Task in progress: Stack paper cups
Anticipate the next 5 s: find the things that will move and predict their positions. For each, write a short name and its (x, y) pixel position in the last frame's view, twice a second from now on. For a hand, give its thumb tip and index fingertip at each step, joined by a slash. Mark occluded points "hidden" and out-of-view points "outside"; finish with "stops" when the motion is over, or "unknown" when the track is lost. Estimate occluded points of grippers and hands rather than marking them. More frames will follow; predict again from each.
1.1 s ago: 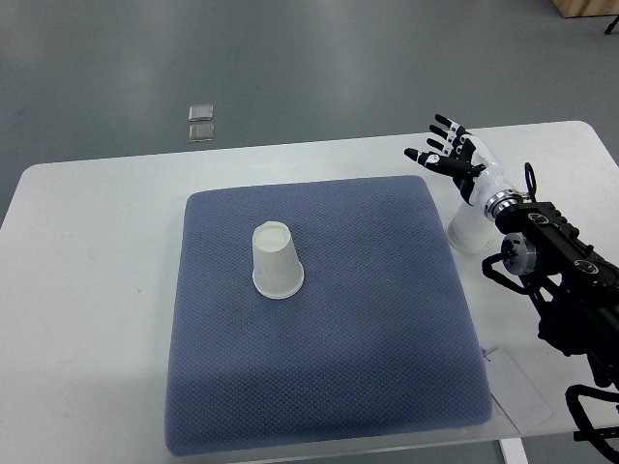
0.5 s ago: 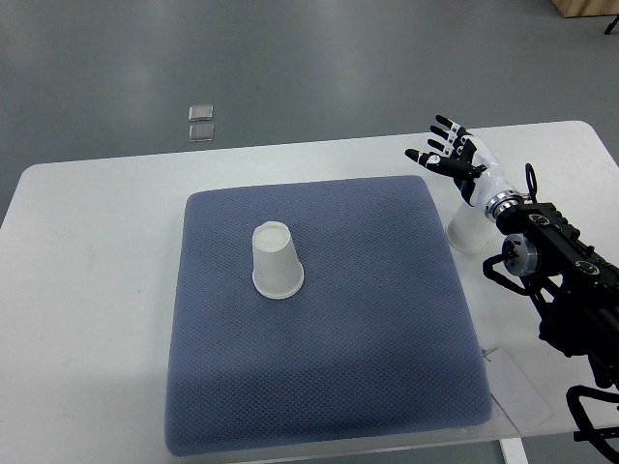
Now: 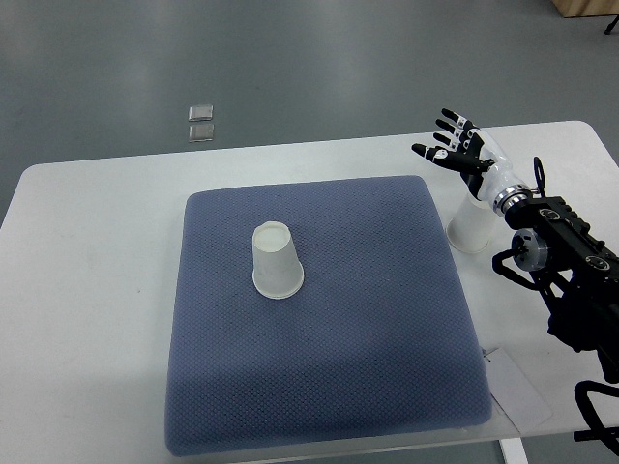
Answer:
white paper cup: (474, 221) (474, 221) (474, 221) (474, 221) (474, 221) (474, 221) (474, 221) (474, 221) (470, 203) (428, 135) (329, 132)
white and black robot hand: (414, 147)/(443, 111) (426, 142)/(457, 105) (441, 144)/(465, 90) (465, 203)/(448, 133) (491, 226)/(452, 168) (489, 226)/(451, 178) (487, 226)/(450, 188) (490, 225)/(457, 194) (485, 208)/(456, 182) (445, 140)/(413, 112) (350, 133)/(308, 109)

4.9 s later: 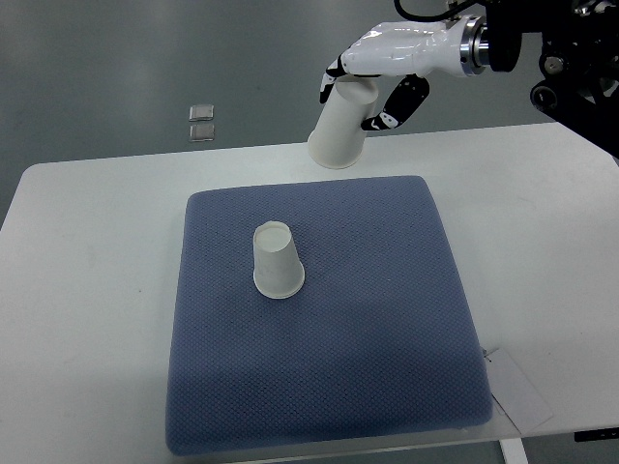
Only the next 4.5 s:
white paper cup: (342, 124) (284, 166) (259, 204) (267, 217) (275, 236) (276, 256) stops
white and black robot hand: (363, 126)/(322, 101) (305, 164)/(259, 145) (279, 201)/(232, 186) (286, 213)/(240, 199) (299, 224)/(242, 203) (332, 210)/(274, 170) (392, 151)/(378, 97) (447, 113)/(474, 64) (445, 122)/(481, 80) (426, 133)/(462, 88)

